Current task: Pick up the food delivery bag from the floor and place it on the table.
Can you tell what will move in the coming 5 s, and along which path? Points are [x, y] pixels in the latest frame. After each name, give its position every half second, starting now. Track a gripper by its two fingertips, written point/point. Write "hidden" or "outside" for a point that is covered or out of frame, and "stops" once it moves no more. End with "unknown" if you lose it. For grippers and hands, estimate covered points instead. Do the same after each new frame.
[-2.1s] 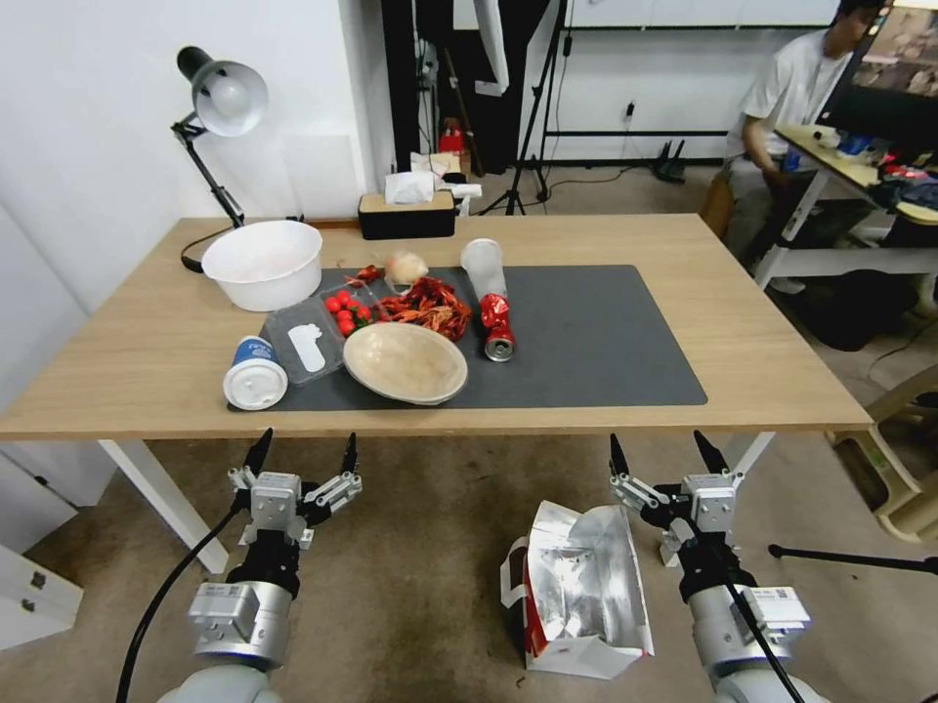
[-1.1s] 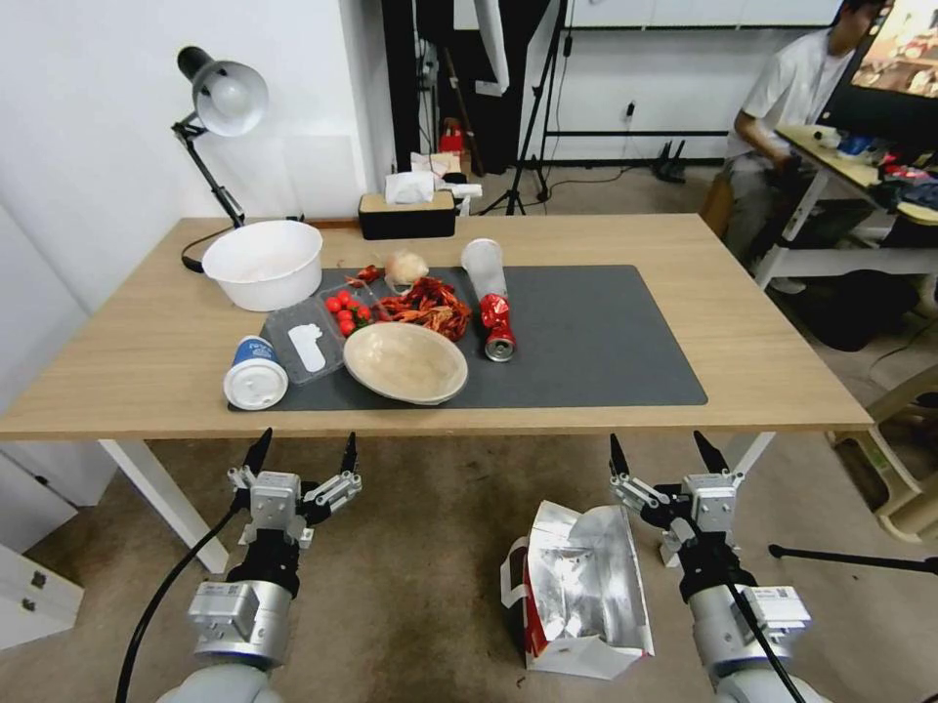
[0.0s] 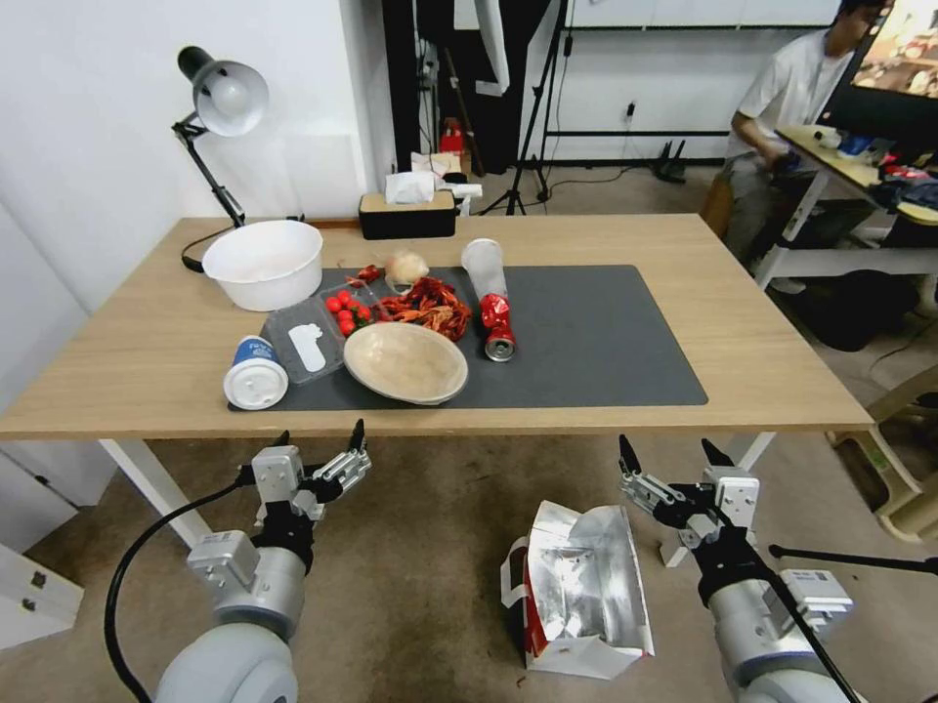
red and white delivery bag: [580, 592] [580, 592] [583, 589] [585, 586] [587, 584] [590, 581] [593, 578] [596, 574] [599, 570] [602, 566] [604, 561]
robot's right gripper: [703, 441]/[624, 437] [696, 444]/[618, 441] [688, 445]/[611, 443] [688, 445]/[610, 443] [687, 445]/[609, 443] [685, 444]/[608, 442] [682, 445]/[605, 444] [680, 446]/[603, 445] [678, 448]/[602, 447] stops

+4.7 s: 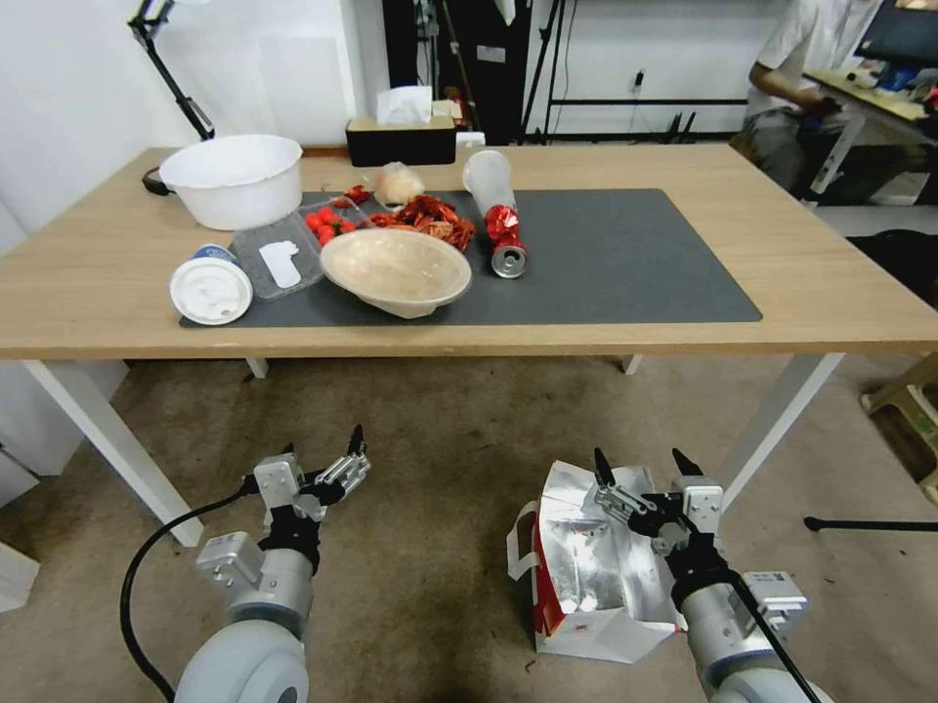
red and white delivery bag: [602, 564] [605, 559] [608, 557] [612, 552] [614, 548] [616, 543] [619, 539] [623, 534] [627, 528] stops

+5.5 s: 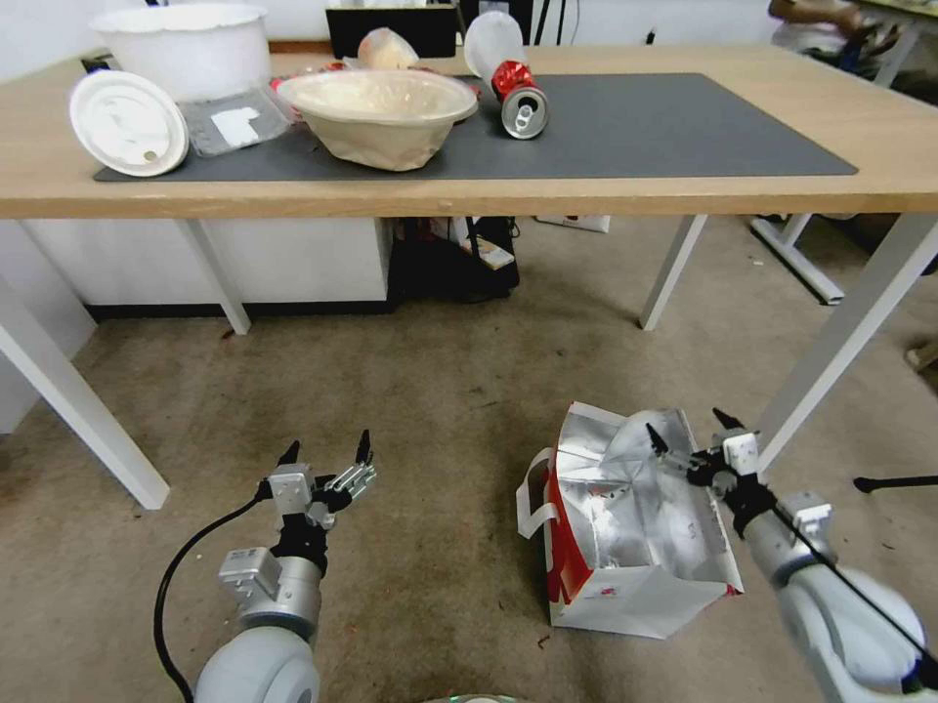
red and white delivery bag: [632, 523] [632, 523] [632, 523] [633, 524] [632, 526] [631, 527] [632, 562] [623, 586] [612, 597] [605, 614] [604, 619]
robot's left gripper: [301, 442]/[368, 431] [296, 443]/[362, 431] [289, 445]/[356, 432] [286, 443]/[353, 429] [281, 441]/[349, 428] [276, 440]/[344, 424] [267, 436]/[335, 419] stops
robot's right gripper: [714, 411]/[649, 425] [717, 413]/[660, 427] [696, 432]/[645, 445] [679, 440]/[652, 447] [662, 441]/[662, 441] [617, 409]/[617, 409] [625, 426]/[626, 427] [626, 443]/[626, 443] [622, 447]/[622, 447] [612, 468]/[613, 468] [610, 469]/[610, 469]

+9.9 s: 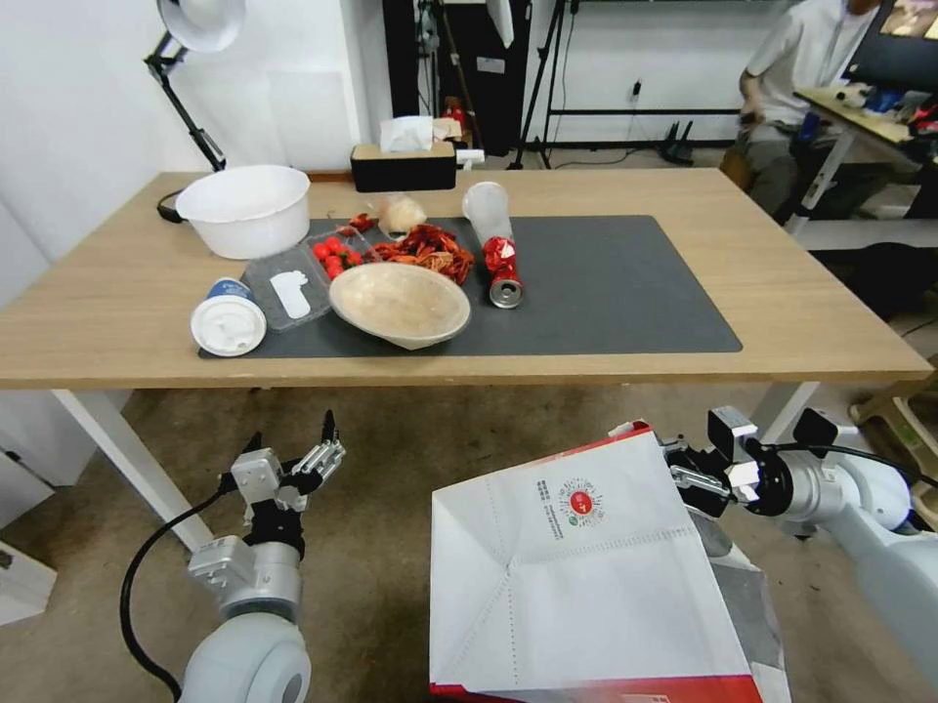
red and white delivery bag: [604, 612] [602, 612] [602, 612] [602, 612] [602, 611] [602, 611] [601, 601] [603, 557] [626, 411] [677, 286] [679, 278]
robot's right gripper: [603, 467]/[603, 467] [602, 465]/[602, 466] [601, 466]/[602, 466] [600, 466]/[601, 466] [601, 465]/[601, 465] [601, 465]/[601, 466] [601, 464]/[601, 465] [628, 401]/[628, 401] [714, 198]/[714, 198] [767, 162]/[767, 162] [791, 166]/[791, 166]

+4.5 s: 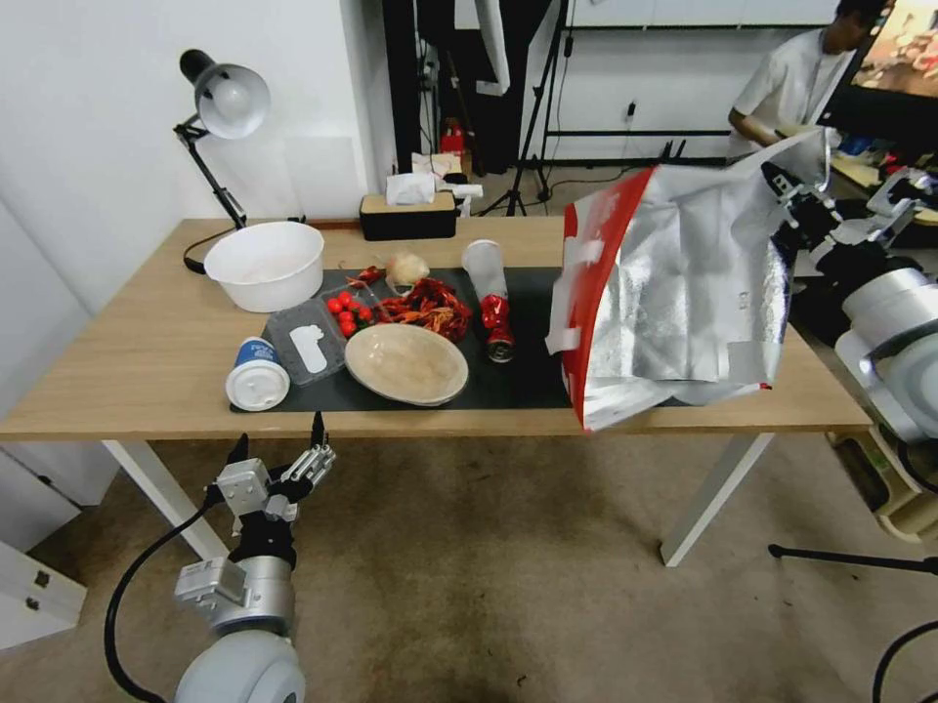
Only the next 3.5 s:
red and white delivery bag: [677, 286] [679, 278] [682, 271] [672, 261] [652, 251] stops
robot's left gripper: [249, 434]/[320, 412] [252, 436]/[323, 414] [254, 434]/[325, 414] [255, 435]/[325, 414] [253, 434]/[324, 413] [251, 429]/[322, 409] [249, 429]/[322, 413] [265, 445]/[336, 437]
robot's right gripper: [767, 162]/[767, 162] [791, 166]/[791, 166] [791, 177]/[791, 177] [806, 185]/[782, 170] [808, 199]/[761, 177] [798, 220]/[745, 203] [767, 293]/[698, 297] [733, 421]/[664, 424]

